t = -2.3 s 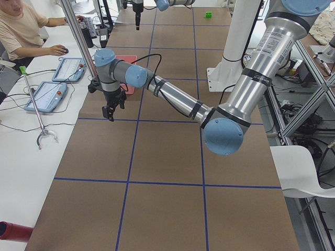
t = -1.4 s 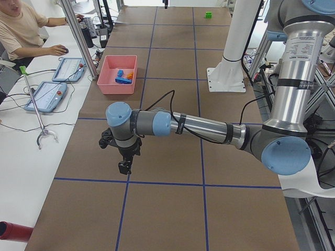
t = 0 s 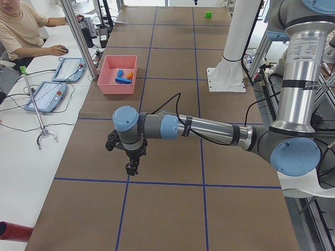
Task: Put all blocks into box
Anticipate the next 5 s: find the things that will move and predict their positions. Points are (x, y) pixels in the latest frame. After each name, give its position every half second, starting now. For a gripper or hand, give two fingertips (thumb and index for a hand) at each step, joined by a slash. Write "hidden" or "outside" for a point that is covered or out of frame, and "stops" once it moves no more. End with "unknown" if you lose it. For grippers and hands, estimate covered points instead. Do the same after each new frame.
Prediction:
robot's left gripper: (137, 172)/(144, 155) (140, 172)/(147, 154) (139, 170)/(147, 153) (139, 169)/(147, 152) (140, 168)/(148, 152) (144, 168)/(152, 151) (145, 169)/(153, 152) (145, 168)/(153, 151) stops
robot's right gripper: (198, 6)/(195, 1) (202, 9)/(200, 5) (207, 12)/(206, 8) (208, 14)/(206, 9) (207, 14)/(206, 10) (206, 14)/(205, 10) (206, 14)/(205, 11) (206, 15)/(204, 11) (206, 16)/(204, 12) (207, 16)/(205, 12) (208, 16)/(206, 14)

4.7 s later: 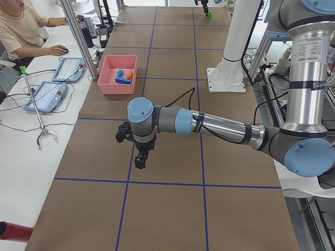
green block: (208, 15) (208, 15) (208, 15) (204, 14) (196, 14) (179, 15) (161, 20) (148, 28) (138, 39) (131, 51) (124, 63)
robot's left gripper: (143, 167)/(151, 150) (143, 166)/(152, 150) (144, 166)/(152, 150) (144, 167)/(153, 150) (146, 169)/(154, 152) (147, 171)/(155, 154) (149, 172)/(156, 154) stops
robot's right gripper: (207, 16)/(205, 12) (208, 16)/(207, 14) (209, 16)/(208, 14) (207, 15)/(205, 13) (197, 15)/(195, 14) (176, 16)/(174, 14) (155, 17)/(154, 15) (144, 30)/(143, 28) (130, 44)/(131, 42) (123, 56)/(124, 53) (124, 64)/(124, 61)

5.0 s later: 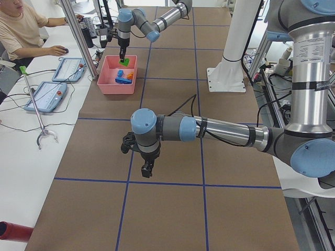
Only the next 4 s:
green block: (124, 62) (121, 70) (119, 73) stops
human hand on the right: (79, 20)/(83, 17) (73, 22)/(76, 20) (70, 23)/(73, 21) stops
robot's left gripper: (150, 174)/(157, 157) (150, 175)/(157, 157) (150, 176)/(157, 158) (152, 183)/(158, 164) (150, 184)/(156, 166) (150, 185)/(156, 166) (150, 182)/(155, 163) (149, 180)/(156, 161) (149, 179)/(155, 160)
robot's right gripper: (124, 64)/(124, 61) (124, 59)/(125, 52) (126, 46)/(127, 39) (135, 32)/(134, 27) (152, 20)/(150, 15) (170, 9)/(169, 4) (176, 8)/(175, 3) stops

